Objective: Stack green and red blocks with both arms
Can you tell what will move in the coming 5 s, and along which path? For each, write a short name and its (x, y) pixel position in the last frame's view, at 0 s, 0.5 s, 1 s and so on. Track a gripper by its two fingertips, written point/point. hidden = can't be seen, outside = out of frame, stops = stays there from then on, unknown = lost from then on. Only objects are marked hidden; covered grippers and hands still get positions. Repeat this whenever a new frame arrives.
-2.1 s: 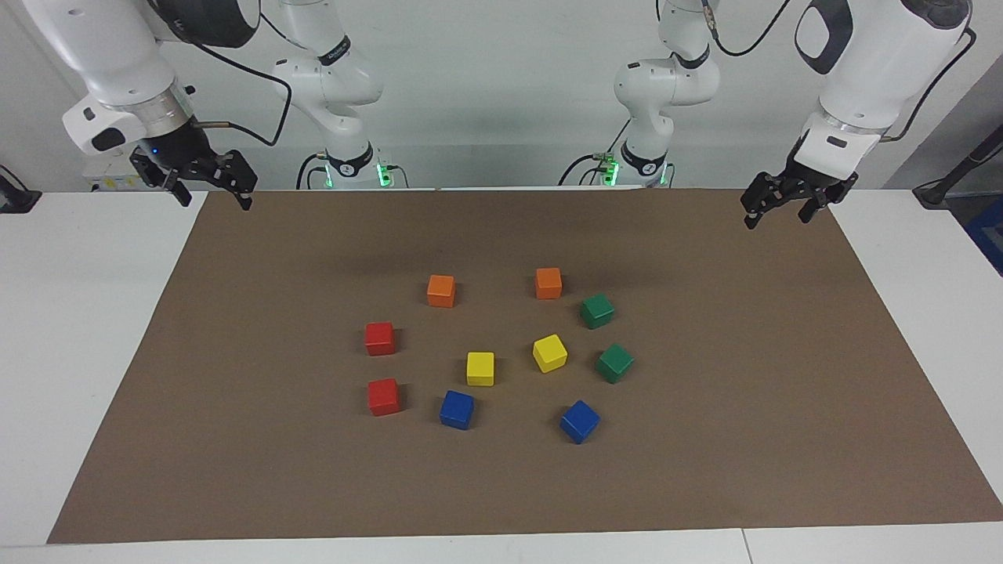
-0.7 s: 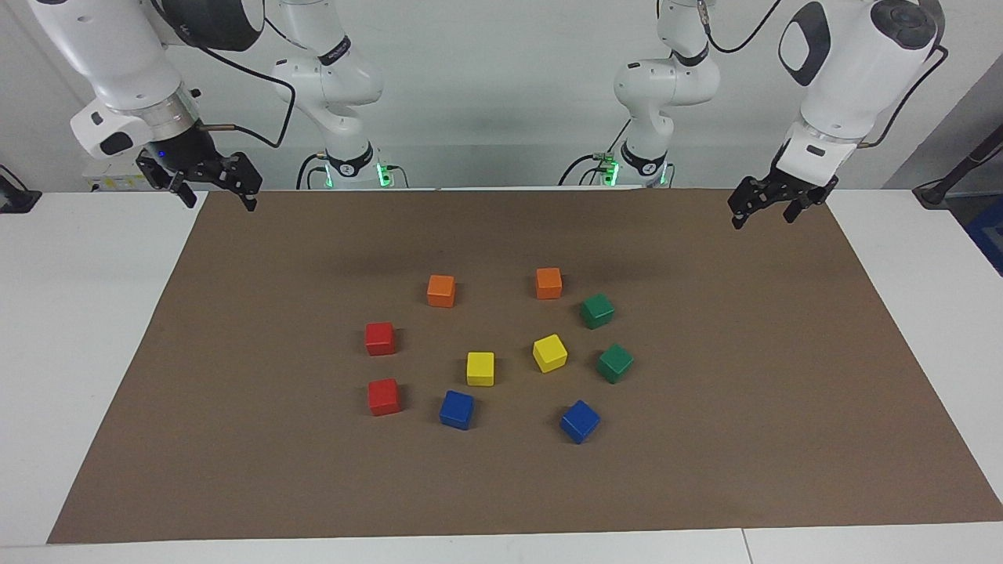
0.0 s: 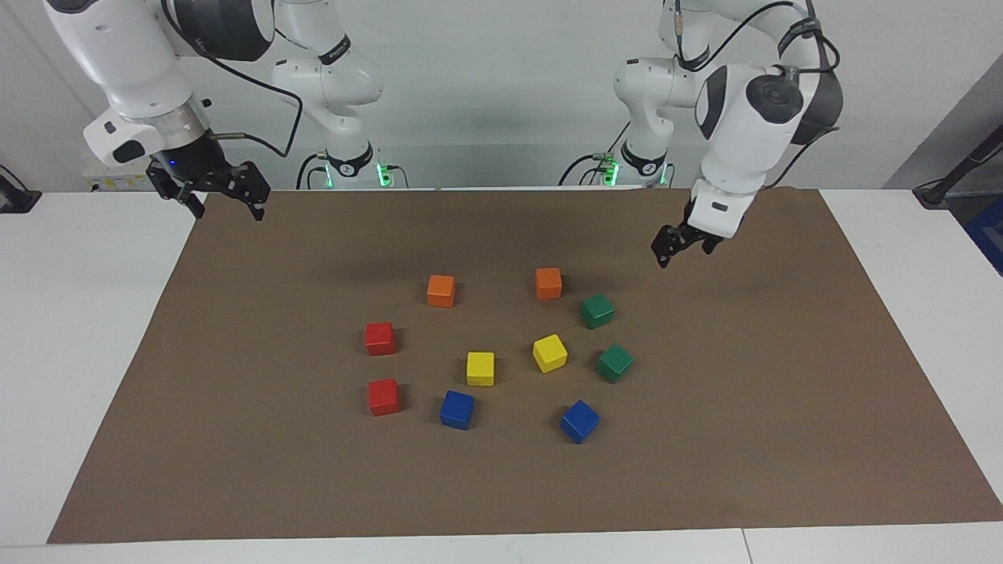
red block: (379, 338) (379, 338) (379, 338) (379, 338) (379, 338) (379, 338) (379, 338) (379, 338) (378, 339) (341, 340) (270, 342)
green block: (596, 310) (596, 310) (596, 310) (596, 310) (596, 310) (607, 308) (673, 300) (745, 307) (748, 322) (745, 332) (740, 334)
robot's left gripper: (644, 281)/(682, 266) (603, 308)/(638, 291) (576, 318)/(611, 302) (579, 318)/(613, 302) (578, 319)/(612, 303) (585, 318)/(605, 309) (663, 303)/(686, 297) (739, 307)/(763, 304) (732, 332)/(756, 329) (731, 338)/(753, 335) (727, 338)/(749, 335)
robot's right gripper: (219, 223)/(274, 226) (288, 273)/(338, 275) (316, 301)/(364, 302) (343, 333)/(390, 333) (349, 338)/(394, 338) (357, 330)/(400, 330) (357, 327)/(399, 327) (357, 330)/(397, 331) (364, 333)/(389, 333) (321, 333)/(347, 333) (253, 332)/(280, 331)

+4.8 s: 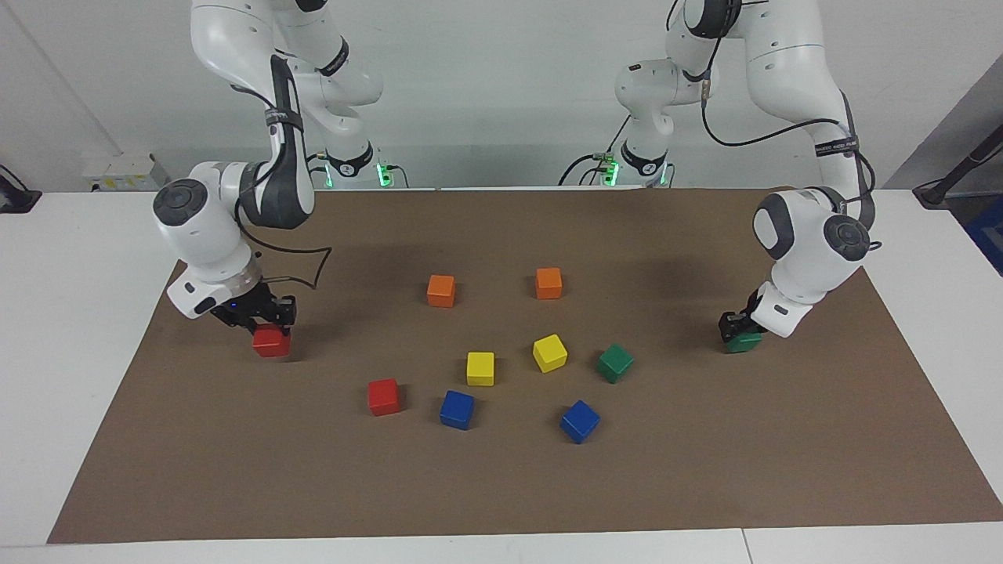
green block: (614, 362) (614, 362) (614, 362) (614, 362) (614, 362) (614, 362) (614, 362) (614, 362) (618, 358) (724, 315) (758, 311)
robot's left gripper: (728, 338)/(750, 335) (725, 337)/(747, 334) (719, 337)/(758, 331) (704, 345)/(741, 331) (642, 358)/(674, 336) (614, 371)/(644, 347) (598, 373)/(629, 351) (598, 373)/(626, 352) (618, 358)/(637, 345) (715, 317)/(738, 310) (740, 312)/(765, 309)
robot's right gripper: (259, 332)/(286, 332) (256, 339)/(282, 338) (259, 344)/(285, 344) (261, 344)/(287, 343) (252, 341)/(294, 341) (266, 332)/(313, 330) (308, 347)/(359, 343) (334, 383)/(385, 377) (349, 405)/(399, 398) (354, 408)/(401, 401) (357, 399)/(400, 393)

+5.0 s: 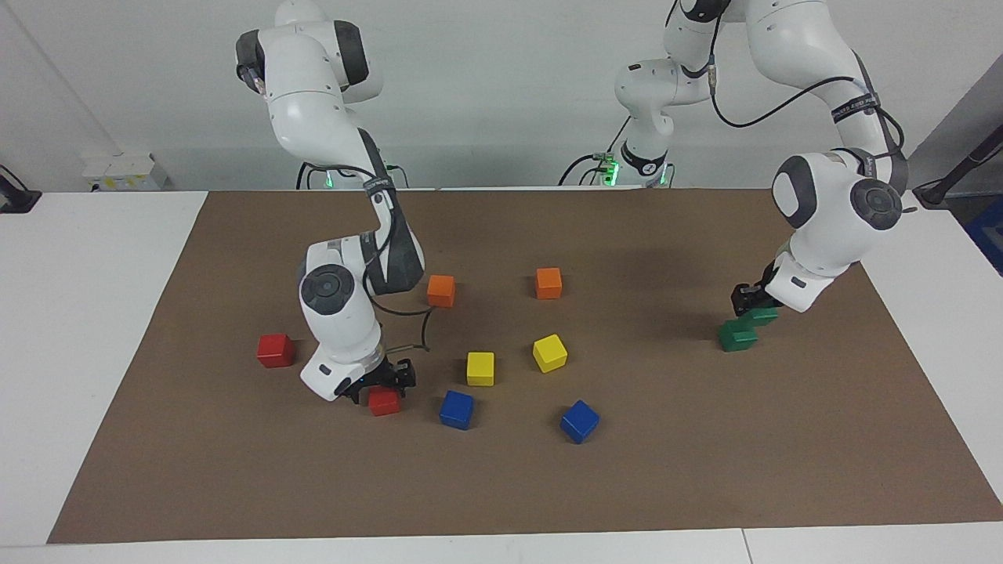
red block: (384, 396) (359, 387) (290, 369) (252, 357) (254, 352) (260, 348) (267, 342) stops
robot's left gripper: (740, 311)/(765, 309) (739, 319)/(762, 316) (738, 322)/(761, 318) (736, 323)/(758, 319) (735, 323)/(758, 320) (728, 323)/(766, 316) (736, 309)/(777, 303) (749, 257)/(792, 251) (732, 248)/(776, 245) stops
robot's right gripper: (357, 400)/(400, 394) (348, 385)/(376, 382) (269, 349)/(298, 346) (238, 355)/(266, 351) (244, 349)/(272, 347) (248, 346)/(275, 346) (254, 337)/(281, 336) stops

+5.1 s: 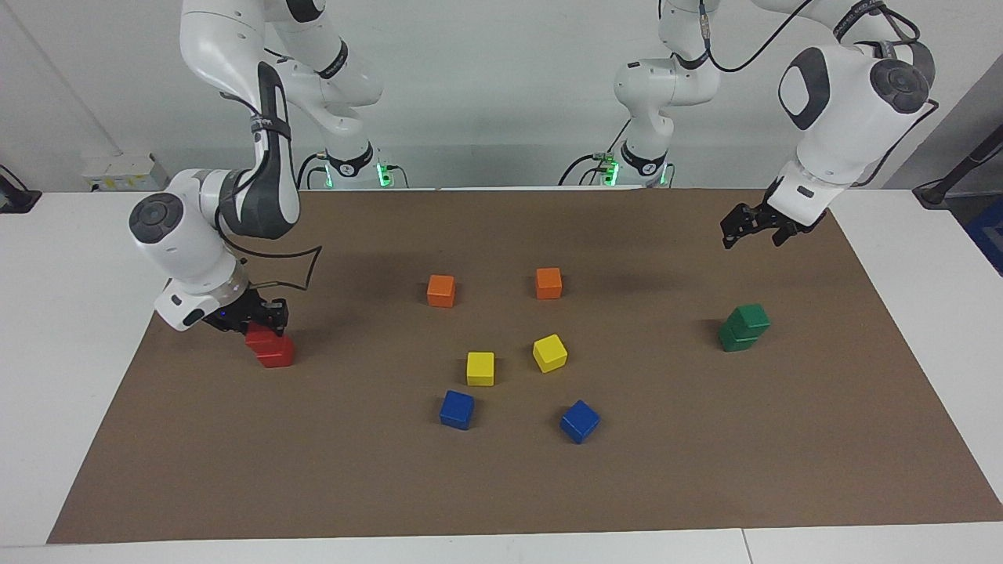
robot's left gripper: (730, 244)/(776, 241) (736, 237)/(783, 234) (744, 226)/(792, 223) (744, 226)/(792, 223) (749, 226)/(796, 222) (751, 226)/(798, 222) (756, 231)/(804, 227) stops
robot's right gripper: (252, 334)/(278, 333) (251, 337)/(278, 335) (251, 337)/(278, 335) (252, 337)/(278, 335) (250, 338)/(279, 335) (237, 339)/(285, 337) (244, 325)/(296, 321) (212, 257)/(269, 254) (195, 226)/(253, 224) (192, 225)/(250, 224) (200, 226)/(258, 223)

